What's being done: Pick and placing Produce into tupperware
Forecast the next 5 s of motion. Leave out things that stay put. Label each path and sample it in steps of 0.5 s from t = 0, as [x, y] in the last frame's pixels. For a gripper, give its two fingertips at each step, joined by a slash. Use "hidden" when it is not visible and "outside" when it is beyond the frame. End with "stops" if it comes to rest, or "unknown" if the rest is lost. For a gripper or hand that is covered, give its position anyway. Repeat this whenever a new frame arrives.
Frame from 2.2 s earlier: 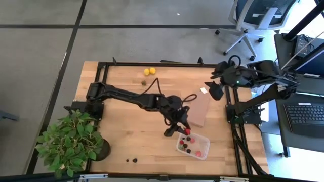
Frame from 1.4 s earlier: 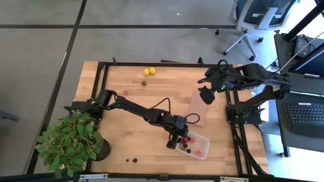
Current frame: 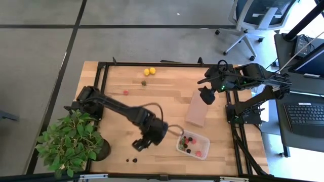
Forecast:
robot's left gripper: [155, 141]/[148, 148] [148, 154]/[142, 161] [142, 152]/[136, 159] [137, 155]/[132, 162] [137, 157]/[133, 164] [138, 159]/[134, 166] [137, 156]/[133, 163] [137, 153]/[134, 159] [137, 153]/[135, 157] [136, 153]/[135, 156] [159, 135]/[158, 138]

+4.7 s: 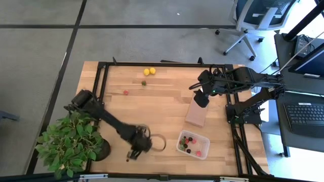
red raspberry: [187, 141] [187, 141] [189, 143] [191, 145] stops
dark blackberry: hidden [181, 133] [183, 136] [186, 141] stops
robot's left gripper: [141, 146]/[140, 149] [175, 131]/[174, 134] [187, 140]/[186, 143] [186, 138]/[183, 145] [171, 134]/[167, 144] [165, 141]/[160, 149] [157, 139]/[152, 144] [153, 145]/[146, 151] [135, 151]/[124, 155] [129, 156]/[119, 159] [131, 157]/[120, 160]
robot's right gripper: [194, 93]/[201, 83] [195, 93]/[201, 83] [195, 93]/[201, 83] [195, 93]/[202, 83] [195, 93]/[202, 84] [199, 93]/[205, 84] [197, 89]/[203, 79] [195, 88]/[202, 79] [189, 86]/[197, 79] [188, 83]/[196, 77] [188, 81]/[197, 75]

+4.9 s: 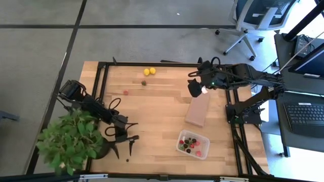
robot's left gripper: [131, 156]/[120, 159] [140, 156]/[129, 160] [144, 157]/[134, 162] [141, 161]/[131, 166] [134, 161]/[124, 166] stops
robot's right gripper: [188, 81]/[196, 75] [188, 81]/[197, 74] [188, 82]/[196, 74] [187, 82]/[196, 75] [182, 86]/[191, 78] stops

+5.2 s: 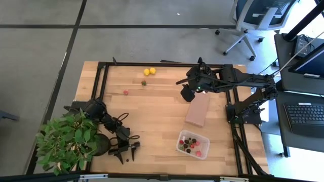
small dark blueberry: [128, 160] [128, 160] [130, 160] [133, 157] [136, 153] [149, 147] [172, 139] [187, 149] [190, 151] stops
potted green plant: [71, 143] [71, 143] [72, 142] [73, 140] [75, 137] stops
robot's left gripper: [133, 161]/[123, 164] [133, 160]/[126, 162] [131, 160]/[129, 161] [131, 160]/[129, 161] [137, 154]/[136, 154] [150, 147]/[149, 148] [173, 140]/[173, 140] [183, 137]/[183, 137] [178, 93]/[178, 93] [162, 80]/[162, 83] [144, 77]/[147, 85]
robot's right gripper: [183, 86]/[191, 77] [183, 86]/[191, 77] [183, 86]/[191, 77] [183, 86]/[191, 77] [183, 86]/[191, 78] [182, 90]/[189, 81] [183, 91]/[189, 81] [185, 95]/[190, 85] [184, 94]/[189, 85] [179, 83]/[186, 74] [175, 80]/[182, 71]

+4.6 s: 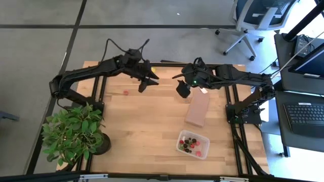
pink raspberry: [126, 93] [126, 93] [126, 93] [126, 93] [126, 93] hidden hidden [158, 93] [160, 95] stops
robot's left gripper: [159, 79]/[159, 84] [141, 79]/[144, 87] [128, 81]/[134, 86] [124, 89]/[129, 93] [125, 90]/[130, 93] [124, 92]/[126, 94] [140, 95]/[141, 97] [161, 93]/[161, 96] stops
robot's right gripper: [178, 81]/[186, 73] [174, 81]/[181, 72] [173, 81]/[180, 72] [174, 82]/[180, 72] [174, 82]/[180, 72] [174, 82]/[180, 72] [183, 79]/[190, 71] [200, 78]/[207, 73] [186, 94]/[192, 90] [170, 95]/[173, 91] [161, 96]/[164, 94]

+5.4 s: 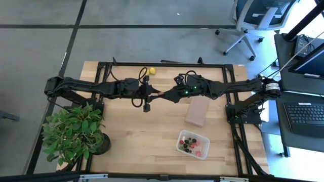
robot's right gripper: [159, 96]/[162, 94] [159, 96]/[161, 95] [160, 96]/[161, 95] [159, 96]/[160, 95] [159, 96]/[160, 95] [159, 96]/[161, 94] [159, 94]/[161, 93] [159, 90]/[161, 88] stops

